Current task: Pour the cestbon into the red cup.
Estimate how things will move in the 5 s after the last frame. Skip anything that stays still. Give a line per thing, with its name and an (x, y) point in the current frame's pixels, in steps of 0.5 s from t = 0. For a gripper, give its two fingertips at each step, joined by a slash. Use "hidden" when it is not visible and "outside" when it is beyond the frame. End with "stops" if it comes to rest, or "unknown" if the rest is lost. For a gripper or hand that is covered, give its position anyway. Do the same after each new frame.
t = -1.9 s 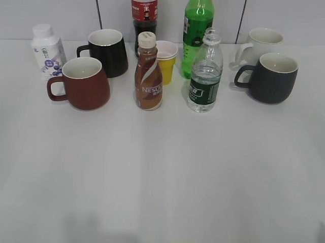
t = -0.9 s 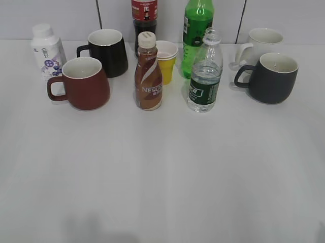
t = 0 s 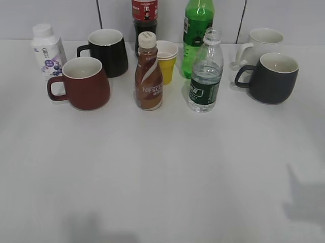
red mug: (83, 83) (83, 83) (83, 83) (83, 83) (83, 83) (82, 83) (81, 83) (81, 83) (80, 82) (80, 82) (70, 74)
robot's left gripper: outside outside (8, 74)/(21, 75) (18, 95)/(30, 95) (37, 96)/(49, 98) (46, 93)/(58, 94) (46, 90)/(58, 91) (44, 88)/(56, 89) (52, 82)/(64, 83) (59, 78)/(62, 79) (46, 65)/(49, 65)
robot's right gripper: outside outside (304, 72)/outside (271, 81)/(296, 73) (270, 78)/(296, 71) (270, 78)/(296, 71) (270, 78)/(296, 71) (270, 78)/(296, 71) (270, 78)/(296, 71) (266, 78)/(291, 70) (216, 93)/(239, 80)

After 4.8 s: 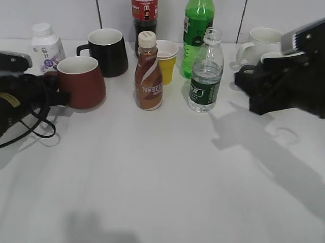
red mug: (78, 83) (60, 65) (69, 66) (105, 94) (123, 111) (136, 125) (153, 124) (165, 118) (167, 119) stops
clear water bottle with green label: (206, 73) (206, 73) (207, 72) (209, 69) (209, 65) (206, 54) (203, 47) (202, 50) (203, 56) (203, 60) (202, 61)
robot's left gripper: (56, 78)/(59, 78) (34, 58)/(38, 58) (43, 48)/(48, 50) (84, 69)/(88, 71) (101, 80)/(104, 83) (117, 95)/(120, 98) (133, 101)/(136, 104) (147, 89)/(150, 92) (149, 92)/(152, 95) stops
robot's right gripper: (239, 79)/(262, 67) (203, 94)/(225, 82) (194, 90)/(215, 80) (188, 83)/(207, 75) (193, 79)/(209, 72) (186, 72)/(198, 53) (189, 65)/(198, 41) (191, 63)/(197, 37) (198, 66)/(200, 41) (200, 66)/(199, 41) (198, 62)/(195, 37)

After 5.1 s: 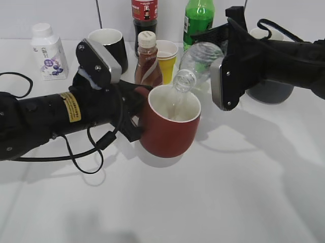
red mug: (168, 120) (169, 124) (169, 124) (169, 124) (169, 124) (169, 124) (168, 123) (164, 112) (111, 88) (74, 67) (86, 74)
clear water bottle with green label: (202, 61) (203, 58) (202, 56) (201, 55) (201, 55) (201, 54) (202, 50) (203, 44) (217, 21) (221, 24) (223, 26)
robot's left gripper: (151, 92)/(154, 95) (154, 93)/(156, 96) (153, 93)/(156, 96) (153, 93)/(156, 96) (153, 93)/(155, 96) (153, 94)/(155, 97) (152, 93)/(154, 96) (148, 86)/(151, 88) (92, 72)/(95, 73) (47, 55)/(51, 56) (62, 63)/(66, 64)
robot's right gripper: (197, 61)/(195, 37) (201, 54)/(198, 30) (199, 51)/(197, 27) (200, 46)/(197, 22) (200, 46)/(197, 22) (200, 45)/(197, 21) (199, 46)/(198, 20) (192, 58)/(201, 32) (194, 31)/(212, 17) (198, 38)/(216, 28) (199, 40)/(218, 31)

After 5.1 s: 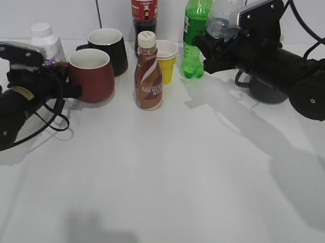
clear water bottle with green label: (223, 26) (222, 27) (220, 31) (215, 48) (209, 66) (208, 68) (207, 69) stops
robot's left gripper: (64, 66)/(68, 67) (65, 70)/(68, 71) (54, 75)/(67, 77) (36, 73)/(50, 74) (39, 55)/(54, 58) (34, 51)/(49, 54) (25, 47)/(41, 50) (8, 69)/(24, 70) outside outside outside
robot's right gripper: (199, 40)/(218, 31) (199, 40)/(217, 31) (198, 42)/(216, 33) (193, 64)/(209, 55) (189, 78)/(205, 71) (185, 84)/(204, 75) (194, 89)/(215, 80) (208, 109)/(229, 102) (249, 104)/(275, 97) (285, 136)/(309, 130) outside

